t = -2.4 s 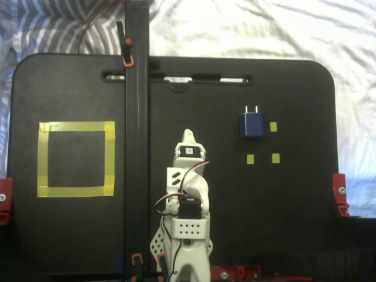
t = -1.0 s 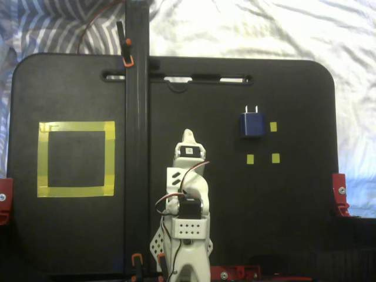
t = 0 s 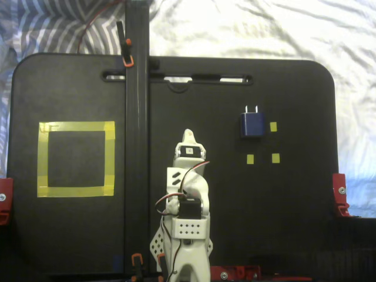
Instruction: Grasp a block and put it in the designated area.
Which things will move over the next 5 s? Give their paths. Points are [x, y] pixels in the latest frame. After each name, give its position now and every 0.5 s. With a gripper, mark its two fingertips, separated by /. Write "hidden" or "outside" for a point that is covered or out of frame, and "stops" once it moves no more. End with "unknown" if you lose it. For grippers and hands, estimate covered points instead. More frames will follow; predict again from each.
white robot gripper: [188, 130]/[187, 132] [193, 122]/[193, 124] [201, 108]/[204, 109] [216, 119]/[220, 119] [226, 120]/[236, 121] [237, 122]/[252, 123] [240, 124]/[264, 124] [234, 124]/[264, 124] [230, 125]/[264, 124] [231, 126]/[264, 125] [237, 125]/[263, 124]

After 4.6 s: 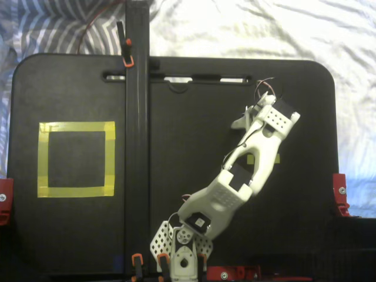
blue plug charger: [252, 124] [253, 123] [249, 122] [244, 118] [219, 111] hidden hidden hidden hidden hidden hidden
white robot gripper: [231, 126]/[264, 125] [238, 125]/[263, 123] [234, 125]/[260, 122] [229, 120]/[255, 118] [203, 107]/[230, 110] [152, 106]/[179, 105] [107, 125]/[131, 115] [82, 148]/[103, 133] [73, 159]/[92, 141] [73, 163]/[92, 144] [75, 167]/[93, 148]

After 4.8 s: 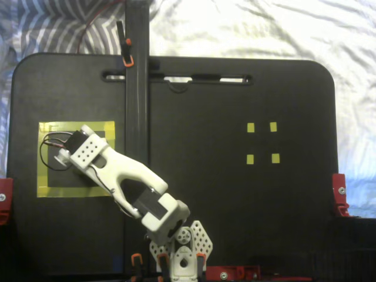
white robot gripper: [74, 167]/[92, 148] [77, 167]/[95, 149] [76, 168]/[95, 148] [75, 168]/[95, 148] [71, 166]/[92, 146] [69, 162]/[87, 142] [70, 158]/[86, 140] [95, 129]/[105, 118] [145, 94]/[149, 92] [187, 80]/[187, 84] [194, 106]/[193, 109]

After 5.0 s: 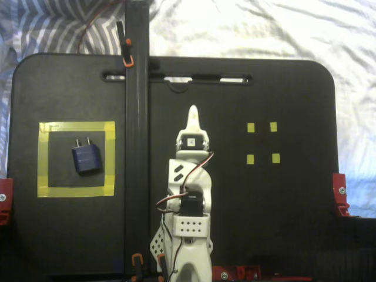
white robot gripper: [194, 106]/[193, 109] [180, 118]/[180, 121] [178, 124]/[178, 127] [178, 128]/[178, 131] stops

